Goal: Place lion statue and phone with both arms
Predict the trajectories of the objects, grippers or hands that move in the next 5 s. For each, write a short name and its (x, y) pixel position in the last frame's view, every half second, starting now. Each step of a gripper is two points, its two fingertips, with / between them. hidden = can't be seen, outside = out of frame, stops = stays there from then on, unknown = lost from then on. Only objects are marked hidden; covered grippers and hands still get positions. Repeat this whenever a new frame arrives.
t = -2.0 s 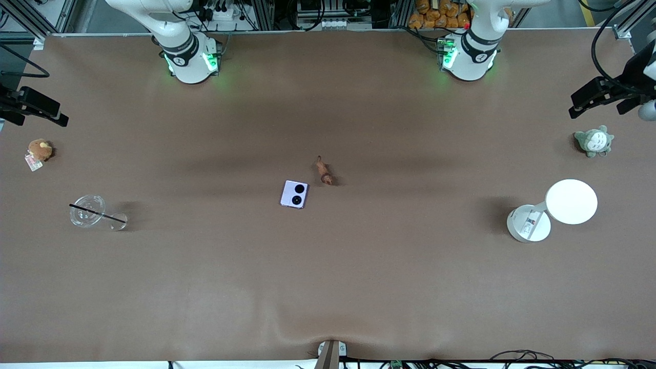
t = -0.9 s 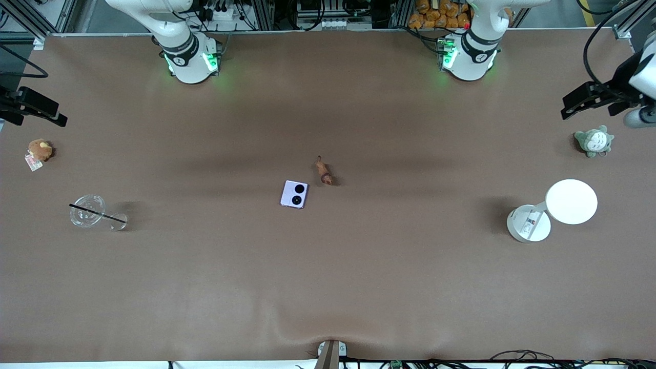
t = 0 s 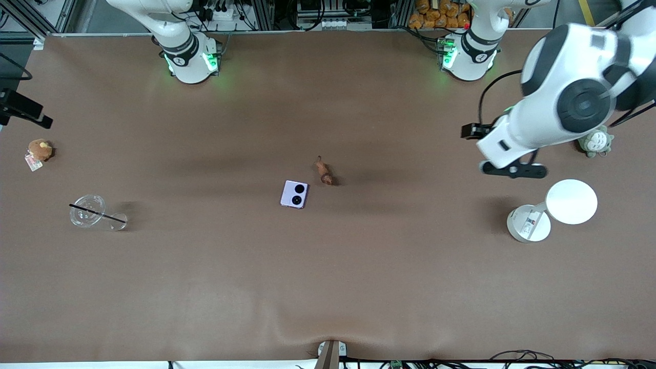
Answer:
robot's left gripper: (469, 138)/(506, 140) (433, 145)/(467, 147) (393, 159)/(425, 157) (361, 167)/(391, 162) (338, 175)/(365, 168) (317, 181)/(343, 173) (319, 182)/(345, 175) (317, 179)/(342, 172) (317, 180)/(338, 173) (319, 181)/(335, 174) (322, 181)/(331, 177)
robot's right gripper: (10, 122)/(51, 125) (7, 122)/(50, 125) (8, 122)/(51, 125) (9, 123)/(52, 126) (11, 124)/(53, 127) (11, 125)/(54, 127) (66, 154)/(103, 153) (137, 187)/(168, 184) (197, 200)/(226, 199) (232, 202)/(259, 207) (250, 202)/(276, 209)

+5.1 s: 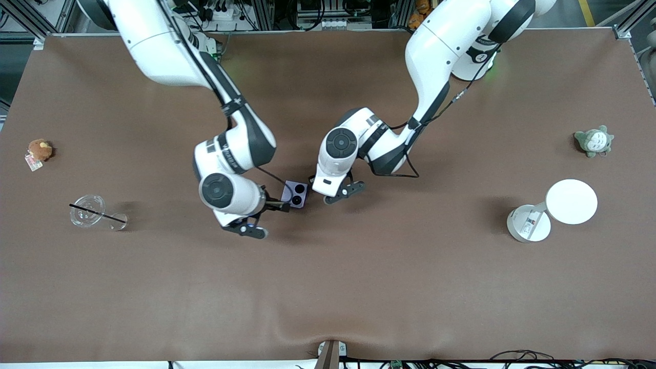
lavender flip phone: (294, 194) (294, 194) (294, 194) (294, 194) (294, 194) (291, 196) (282, 202) (272, 208) (237, 213) (165, 216) (156, 207)
robot's left gripper: (323, 183)/(332, 179) (341, 194)/(350, 189) (359, 204)/(369, 200) (396, 215)/(407, 212) (440, 219)/(452, 218) (456, 218)/(468, 217) (462, 221)/(474, 220) (479, 225)/(491, 225) (481, 229)/(492, 228) (492, 231)/(504, 230) (493, 232)/(504, 232)
robot's right gripper: (256, 201)/(283, 207) (265, 202)/(292, 204) (278, 194)/(305, 197) (278, 194)/(304, 196) (279, 193)/(305, 196) (280, 193)/(306, 196) (286, 187)/(311, 190) (285, 190)/(307, 193) (220, 216)/(244, 219) (155, 208)/(180, 208) (151, 196)/(174, 197)

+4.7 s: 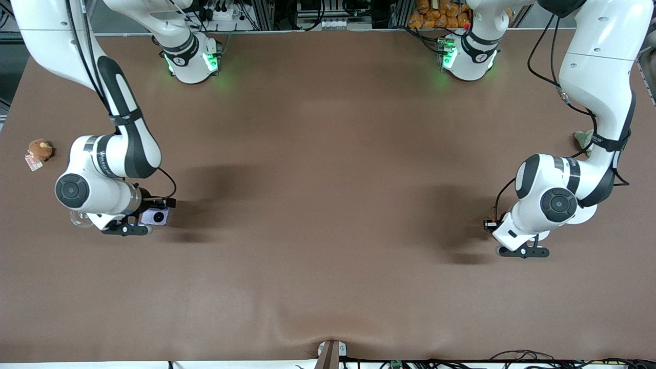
robot's left gripper: (493, 231)/(504, 231) (491, 233)/(506, 233) (491, 237)/(520, 236) (490, 235)/(522, 235) (500, 206)/(538, 206) (545, 156)/(590, 151) (564, 124)/(612, 120) (571, 110)/(619, 106) (559, 107)/(604, 104) (555, 99)/(599, 96) (573, 97)/(617, 91)
robot's right gripper: (147, 204)/(172, 205) (151, 196)/(174, 196) (147, 199)/(170, 199) (147, 201)/(170, 202) (146, 200)/(171, 200) (136, 203)/(163, 203) (108, 205)/(139, 204) (48, 162)/(88, 162) (24, 118)/(65, 120) stops

